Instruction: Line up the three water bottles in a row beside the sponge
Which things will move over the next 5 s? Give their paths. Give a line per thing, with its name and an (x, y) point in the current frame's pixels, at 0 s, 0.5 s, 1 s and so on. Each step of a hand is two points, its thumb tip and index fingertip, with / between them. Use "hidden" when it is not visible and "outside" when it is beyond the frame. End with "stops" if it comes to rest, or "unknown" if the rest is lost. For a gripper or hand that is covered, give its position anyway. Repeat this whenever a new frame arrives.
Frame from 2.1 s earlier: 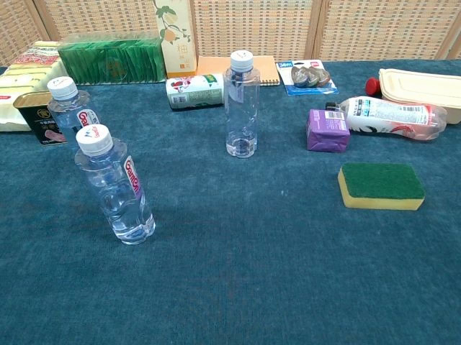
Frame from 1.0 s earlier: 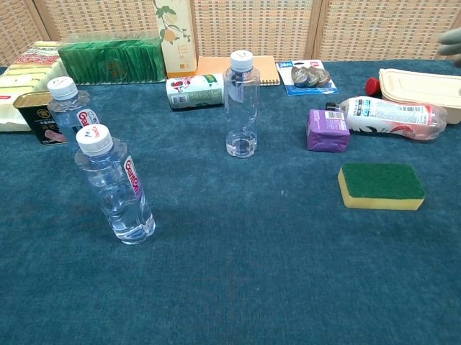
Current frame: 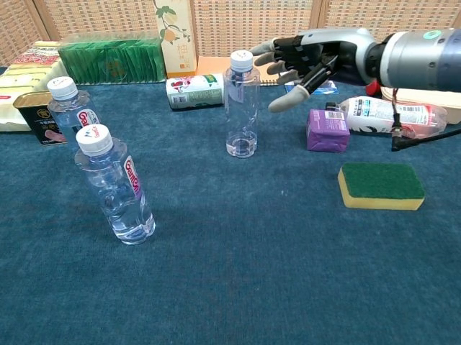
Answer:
clear water bottle with white cap: (241, 107) (241, 107) (249, 107) (280, 109) (330, 114) (306, 127) (311, 143) (319, 147) stops
right robot hand: (270, 108)/(251, 51) (238, 116)/(232, 68) (226, 113)/(226, 86) (246, 110)/(249, 97) (296, 118)/(296, 111) (272, 131)/(275, 121) (282, 144)/(268, 107) (318, 122)/(290, 55) (354, 91)/(322, 11) outside outside

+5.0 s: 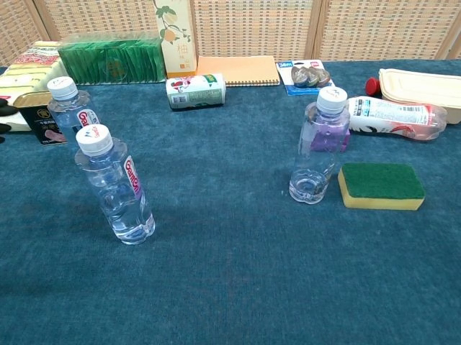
pink-labelled water bottle: (115, 186) (115, 186) (116, 186) (124, 185) (141, 182) (150, 167) (180, 134) (233, 124) (249, 139) (243, 145) (236, 148)
left robot hand: (0, 190)/(14, 108) (43, 214)/(80, 121) (124, 222)/(149, 139) (160, 185)/(172, 152) (189, 151)/(194, 131) (194, 127)/(196, 119) (224, 90)/(226, 82) (280, 85)/(282, 77) (297, 102)/(300, 91) (281, 106)/(285, 61) (226, 77)/(222, 20)

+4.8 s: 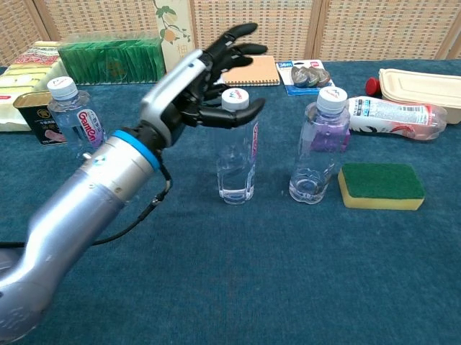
pink-labelled water bottle: (85, 134) (85, 134) (85, 134) (85, 134) (85, 134) (90, 133) (108, 128) (149, 131) (181, 139) (186, 145) (178, 145)
left robot hand: (263, 102)/(256, 27) (171, 40)/(172, 10) (79, 25)/(84, 5) (36, 104)/(40, 35) (77, 144)/(76, 90) (103, 140)/(114, 117) (126, 133)/(135, 114) (168, 137)/(175, 118) (200, 145)/(207, 126) (204, 153)/(214, 133) (195, 159)/(207, 125)

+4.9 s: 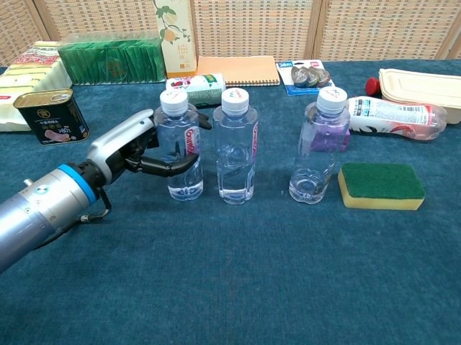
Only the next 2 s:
pink-labelled water bottle: (180, 146) (171, 144) (162, 141) (158, 140) (158, 140)
left robot hand: (197, 156)/(210, 127) (186, 169)/(195, 121) (173, 178)/(178, 114) (144, 169)/(149, 95) (115, 155)/(121, 77)

